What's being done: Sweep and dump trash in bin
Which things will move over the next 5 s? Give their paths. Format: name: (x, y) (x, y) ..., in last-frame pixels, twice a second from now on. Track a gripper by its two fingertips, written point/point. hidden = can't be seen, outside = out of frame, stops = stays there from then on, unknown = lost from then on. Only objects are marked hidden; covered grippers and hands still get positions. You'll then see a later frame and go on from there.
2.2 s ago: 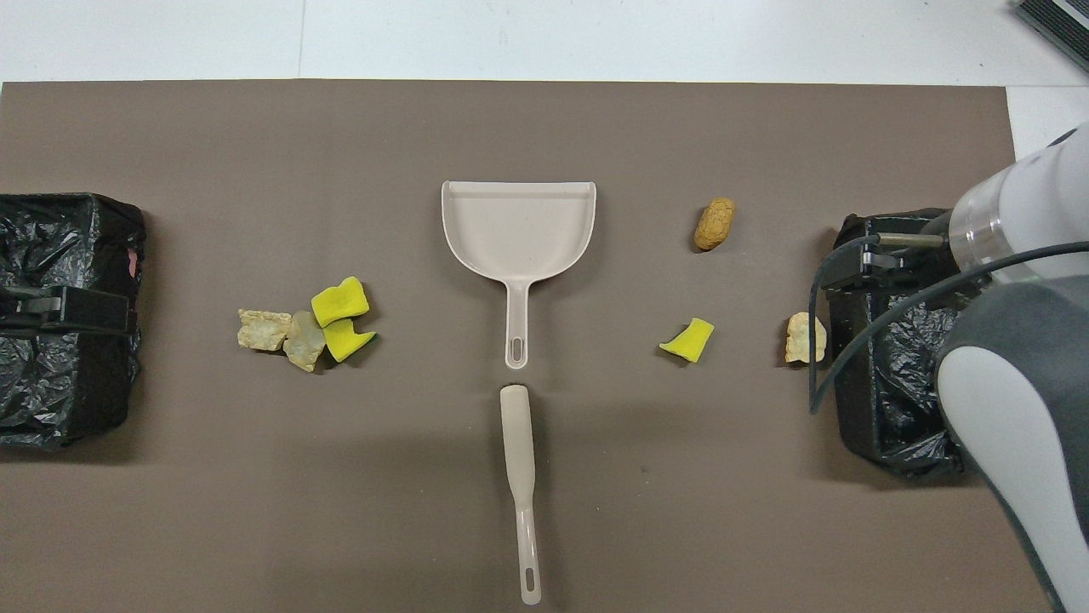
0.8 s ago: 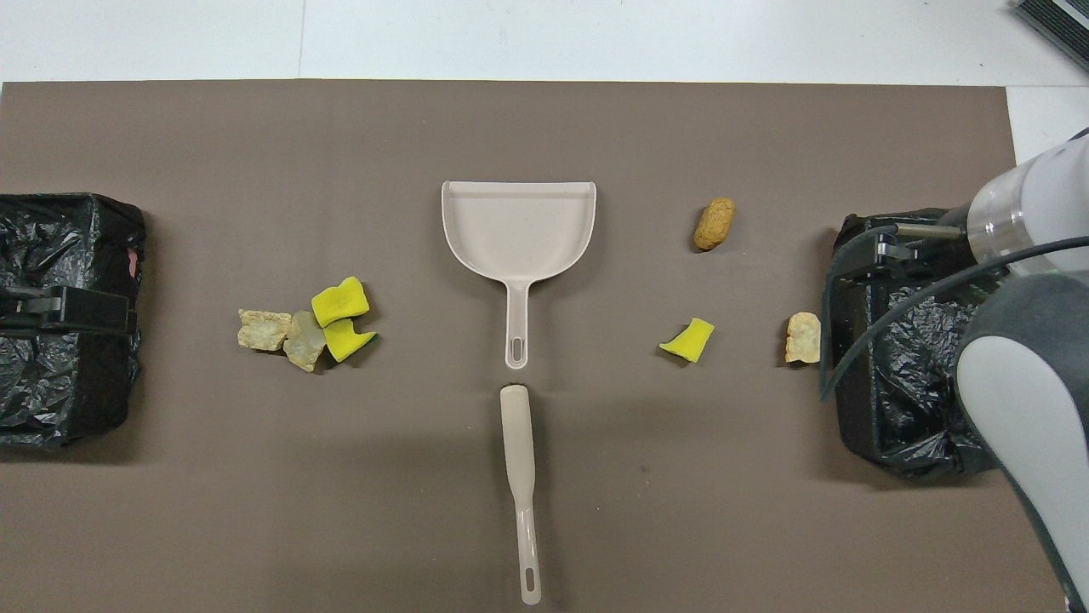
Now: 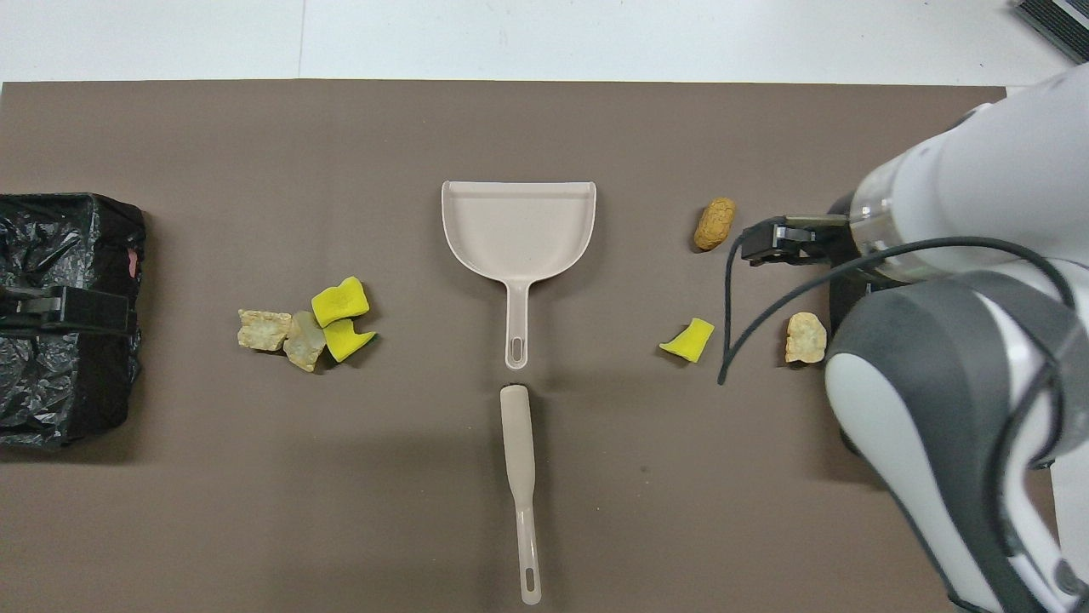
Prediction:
beige dustpan: (519, 242) (519, 242) (519, 242) (519, 242) (519, 242) (532, 238) (539, 217) (529, 206) (515, 217) (512, 238) (514, 266)
robot's left gripper: (126, 322)/(27, 327) (126, 322)/(27, 327) (126, 322)/(27, 327) (129, 331)/(32, 335) (145, 358)/(50, 361) (151, 378)/(56, 382) (246, 466)/(156, 457) (436, 504)/(357, 501) (553, 520)/(487, 521) (558, 523)/(496, 524) (534, 538)/(516, 538)
robot's right gripper: (838, 262)/(752, 255) (673, 250)/(597, 241) (556, 290)/(489, 285) (552, 290)/(488, 283) (555, 311)/(497, 304) (535, 311)/(513, 307) (553, 287)/(531, 287) (581, 254)/(563, 266) (589, 243)/(577, 262) (589, 234)/(586, 256) (596, 254)/(596, 275)

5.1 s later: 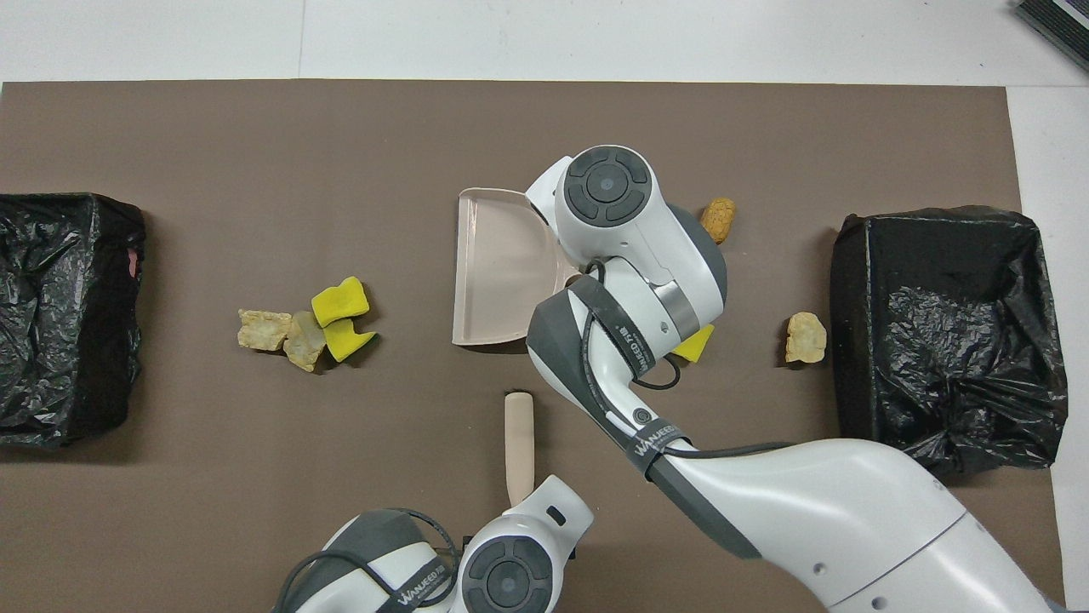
beige dustpan: (514, 269) (511, 286) (504, 296) (496, 307) (487, 317) (487, 317) (487, 317) (487, 317) (488, 315) (497, 304) (515, 318)
beige hand brush: (519, 490) (461, 489) (315, 433) (193, 384) (186, 370) (262, 379) (350, 376) (394, 371) (388, 375) (390, 444) (412, 447)
yellow sponge chunk: (340, 301) (340, 301) (340, 301) (340, 301) (344, 301) (373, 304) (445, 322) (482, 333) (486, 330) (495, 320) (515, 333)
yellow sponge chunk: (347, 339) (347, 339) (347, 339) (347, 339) (351, 339) (382, 343) (451, 356) (470, 366) (473, 364) (483, 353) (502, 368)
pale bread chunk: (264, 330) (264, 330) (264, 330) (264, 330) (268, 330) (302, 327) (388, 316) (438, 309) (447, 307) (455, 294) (474, 308)
bread chunk with striped crust: (305, 342) (305, 342) (305, 342) (305, 342) (308, 342) (338, 345) (403, 364) (424, 384) stops
robot's left gripper: (531, 540)/(513, 540) (470, 534)/(451, 535) (313, 516)/(292, 521) (169, 429)/(149, 431) (184, 424)/(165, 426) (277, 425)/(258, 428) (372, 421)/(355, 426) (430, 412)/(413, 418) (397, 403)/(382, 414) (423, 478)/(407, 488) (440, 481)/(424, 490)
robot's right gripper: (596, 254)/(596, 276) (590, 257)/(593, 279) (587, 261)/(592, 282) (570, 274)/(575, 296) (563, 281)/(568, 302) (565, 284)/(569, 305) (565, 285)/(569, 306) (565, 285)/(569, 306) (565, 285)/(570, 306) (582, 269)/(586, 291) (591, 284)/(597, 305)

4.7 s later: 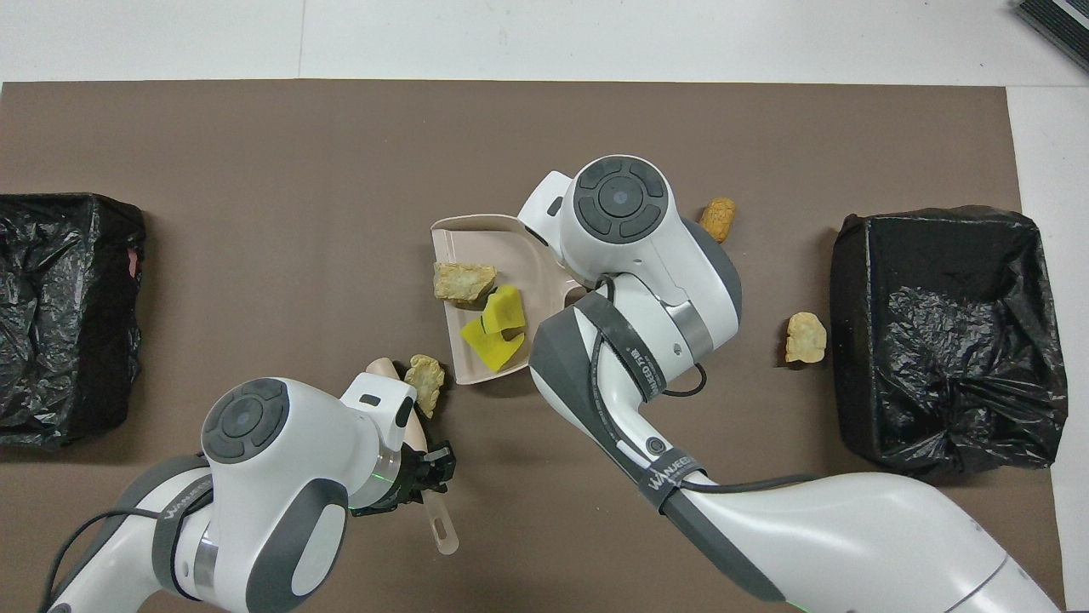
beige dustpan: (504, 295) (522, 331) (526, 337) (526, 337) (543, 326) (585, 301) (568, 323) (552, 332) (537, 332) (525, 318) (524, 298)
beige hand brush: (412, 448) (412, 446) (425, 419) (462, 407) (475, 416) (462, 415) (438, 410) (448, 409) (488, 412) (471, 407) (417, 416)
yellow sponge chunk: (504, 310) (522, 347) (527, 354) (531, 355) (552, 345) (593, 321) (577, 342) (559, 352) (551, 355) (546, 342) (550, 324)
yellow sponge chunk: (492, 344) (508, 382) (514, 390) (515, 389) (534, 376) (577, 354) (564, 375) (546, 383) (534, 385) (525, 366) (526, 346)
pale bread chunk: (463, 281) (481, 324) (488, 332) (515, 319) (540, 302) (581, 273) (567, 295) (554, 306) (540, 309) (531, 293) (532, 275)
bread chunk with striped crust: (424, 383) (425, 383) (443, 359) (481, 347) (491, 338) (479, 340) (471, 346) (474, 345) (508, 342) (495, 326) (491, 305)
robot's left gripper: (441, 483)/(424, 492) (440, 481)/(423, 490) (453, 454)/(437, 462) (494, 445)/(477, 451) (502, 450)/(485, 455) (488, 454)/(471, 461) (465, 447)/(448, 454) (462, 441)/(445, 447) (514, 454)/(497, 458) (498, 457)/(480, 462) (425, 472)/(404, 476)
robot's right gripper: (590, 263)/(594, 286) (599, 290)/(605, 311) (604, 297)/(611, 317) (604, 296)/(611, 317) (613, 291)/(620, 312) (682, 251)/(689, 274) (644, 283)/(652, 305) (635, 293)/(641, 314) (616, 303)/(621, 324) (608, 292)/(612, 314) (604, 274)/(607, 296)

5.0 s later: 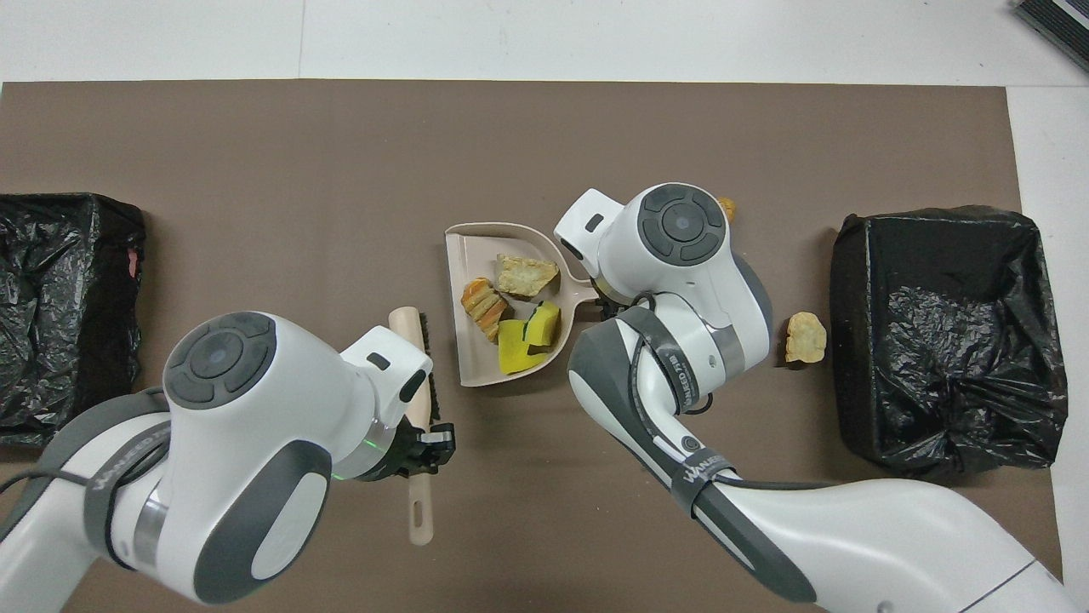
beige dustpan: (517, 300) (673, 272) (862, 274) (1004, 298) (1017, 306) (997, 308) (979, 316) (1016, 314) (1039, 308) (926, 279) (757, 218)
beige hand brush: (415, 414) (458, 470) (489, 500) stops
yellow sponge chunk: (543, 325) (697, 300) (886, 301) (1029, 327) (1021, 332) (989, 334) (925, 347) (921, 360) (929, 365) stops
yellow sponge chunk: (519, 347) (669, 326) (856, 332) (997, 353) (991, 359) (952, 363) (904, 366) (898, 379) stops
pale bread chunk: (526, 276) (675, 246) (858, 247) (1008, 272) (1008, 281) (967, 283) (912, 298) (887, 321) stops
bread chunk with striped crust: (485, 306) (631, 281) (815, 284) (956, 307) (951, 313) (920, 315) (892, 318) (907, 310) (927, 304) stops
robot's left gripper: (428, 467)/(407, 472) (460, 533)/(440, 535) (505, 549)/(486, 551) (506, 543)/(488, 544) (514, 526)/(457, 534) (467, 450)/(401, 468) (348, 413)/(272, 428) (203, 368)/(121, 377) (153, 306)/(64, 313) (143, 299)/(54, 300) (139, 293)/(48, 295)
robot's right gripper: (603, 275)/(605, 297) (732, 240)/(736, 265) (956, 246)/(960, 271) outside outside outside (1084, 283)/(1087, 313) outside outside (1056, 288)/(1047, 318) (798, 262)/(778, 282)

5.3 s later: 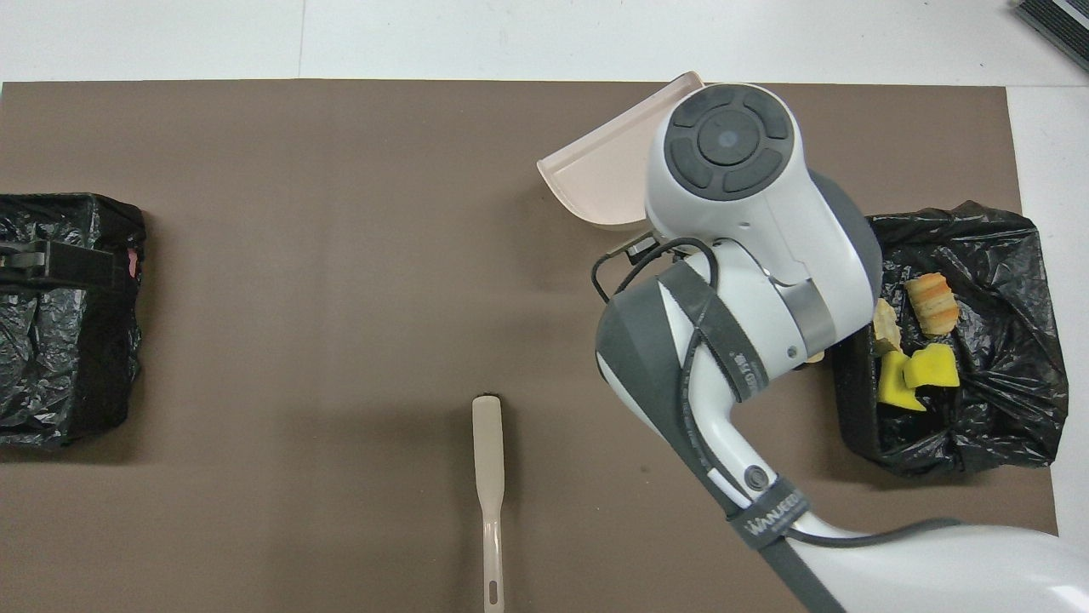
beige dustpan: (636, 172) (549, 185) (496, 198) (480, 206) stops
robot's left gripper: (113, 279)/(14, 282) (106, 288)/(4, 294) (114, 293)/(13, 298) (116, 295)/(17, 300) (116, 295)/(17, 300) (117, 296)/(18, 301) (120, 298)/(21, 304) (121, 299)/(22, 304) (121, 299)/(22, 304) (120, 299)/(22, 304) (125, 277)/(27, 282)
robot's right gripper: (694, 230)/(669, 242) (563, 250)/(540, 254) (505, 259)/(482, 261) (493, 272)/(471, 273) (498, 266)/(467, 267) (514, 254)/(459, 252) (536, 407)/(464, 408) (542, 521)/(475, 525) (525, 551)/(465, 558) (523, 549)/(477, 552) (503, 547)/(485, 548)

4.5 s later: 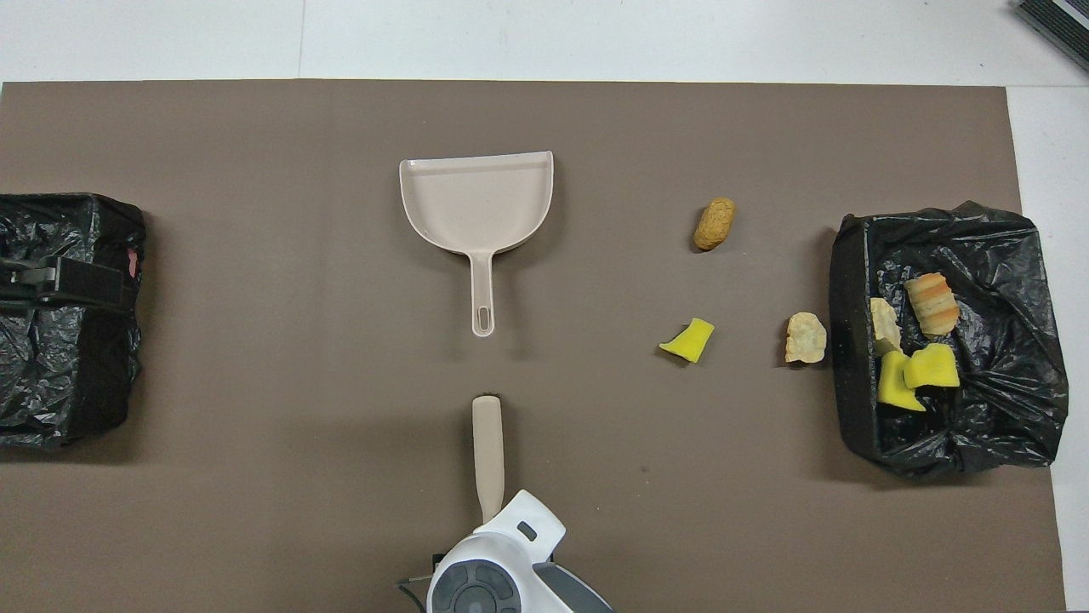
beige dustpan: (478, 213) (478, 213) (478, 213) (478, 213) (478, 213) (478, 213) (504, 214) (500, 224) (471, 265) (469, 303) (483, 330)
beige hand brush: (490, 494) (486, 491) (511, 467) (609, 426) (713, 398) (789, 374) (821, 364) (822, 374) (782, 378) (763, 364) (769, 349)
small pale bread piece: (805, 339) (805, 339) (805, 339) (805, 339) (805, 339) (805, 339) hidden hidden hidden hidden (708, 332)
robot's left gripper: (120, 299)/(22, 305) (125, 273)/(27, 278) (172, 219)/(81, 220) (370, 236)/(294, 228) (499, 283)/(436, 269) (513, 307)/(453, 291) (495, 301)/(472, 296) (454, 297)/(435, 285) (367, 311)/(356, 292) (361, 340)/(355, 318) (378, 366)/(373, 344)
robot's right gripper: (522, 549)/(477, 552) (502, 546)/(485, 548) (509, 522)/(491, 522) (607, 494)/(587, 490) (730, 453)/(710, 449) (797, 429)/(776, 426) (838, 415)/(817, 414) (847, 422)/(827, 421) (814, 428)/(795, 427) (745, 414)/(726, 413) (788, 395)/(768, 395)

